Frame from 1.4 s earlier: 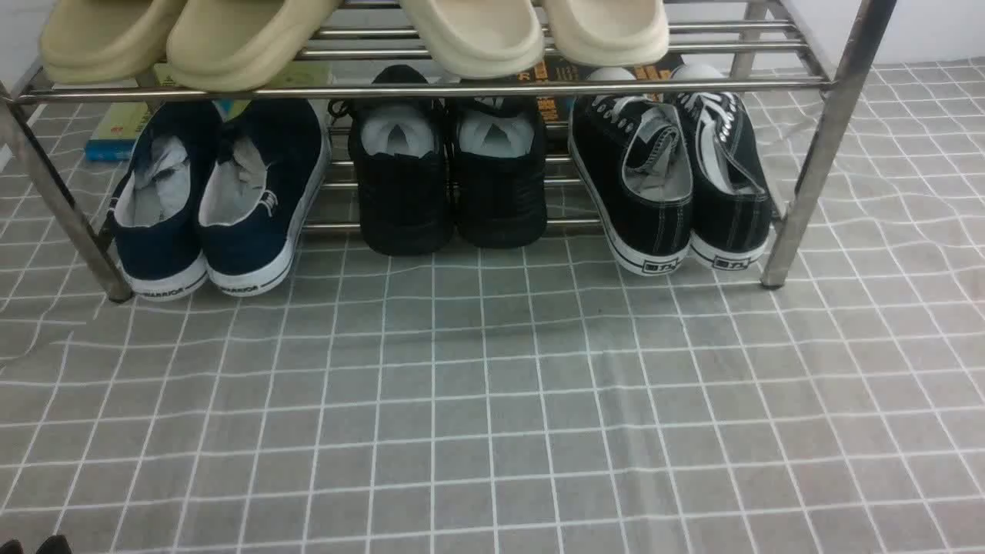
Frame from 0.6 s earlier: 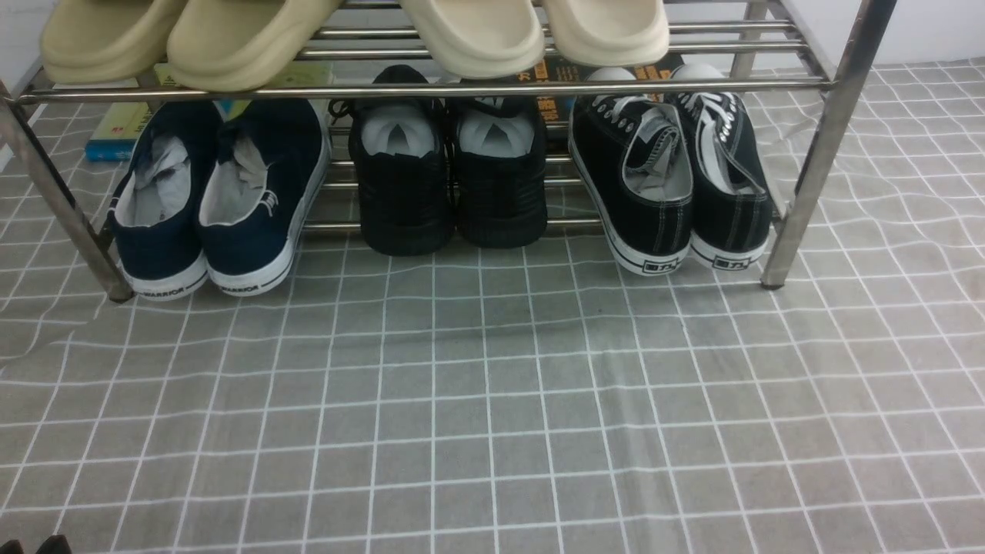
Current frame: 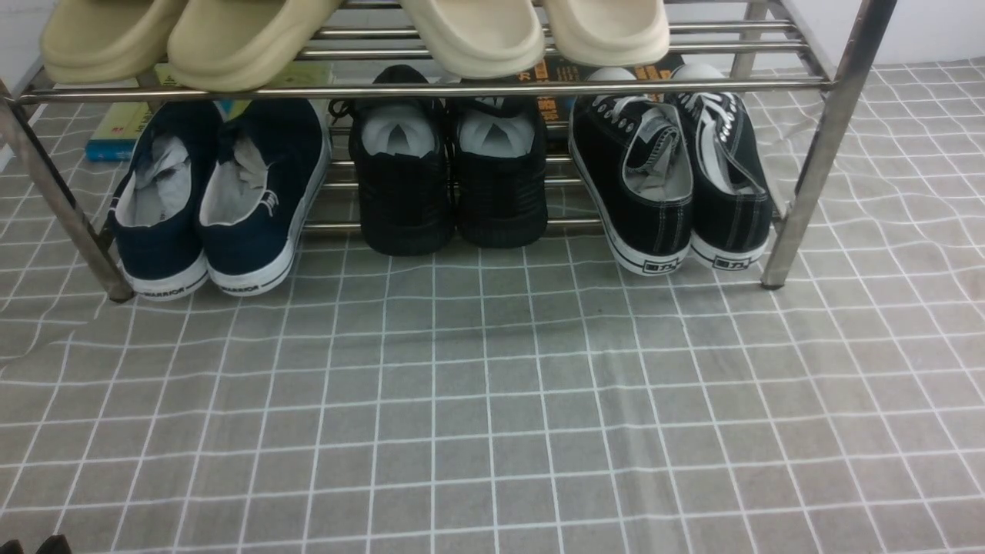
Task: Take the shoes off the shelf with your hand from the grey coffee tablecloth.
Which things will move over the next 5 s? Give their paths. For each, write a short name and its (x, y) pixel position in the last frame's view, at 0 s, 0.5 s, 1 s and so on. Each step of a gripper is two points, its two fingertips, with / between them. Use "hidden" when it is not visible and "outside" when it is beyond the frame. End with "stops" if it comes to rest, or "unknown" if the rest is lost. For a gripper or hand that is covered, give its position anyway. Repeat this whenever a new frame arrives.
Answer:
black canvas sneaker with white laces: (633, 172) (633, 172) (633, 172) (633, 172) (633, 172) (636, 174) (652, 183) (668, 192) (666, 262) (664, 331) (662, 400)
robot's right gripper: outside outside outside (762, 349)/(800, 348) (638, 238)/(687, 221) (591, 205)/(643, 180) (596, 235)/(619, 222) (653, 241)/(656, 239) (690, 364)/(694, 363) (664, 396)/(670, 395) (626, 427)/(638, 425)

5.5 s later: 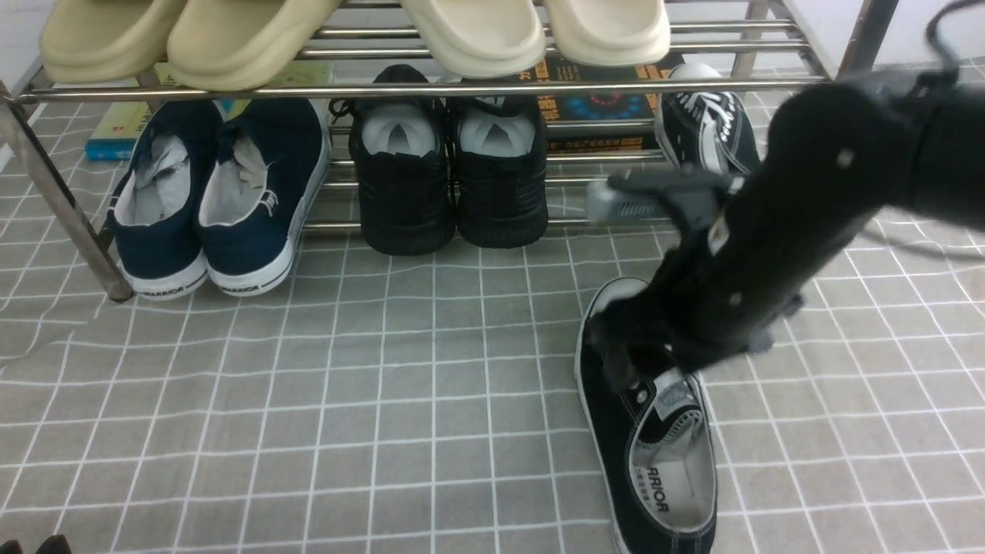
black canvas sneaker with white laces: (717, 166) (717, 166) (719, 169) (754, 280) (766, 357) (764, 389) (762, 405) (760, 419) stops
robot's right gripper: (613, 382)/(674, 370) (657, 185)/(721, 158) (664, 221)/(712, 194) (742, 270)/(745, 269) (755, 407)/(758, 406) (748, 462)/(753, 461) (777, 473)/(826, 458) outside outside outside outside

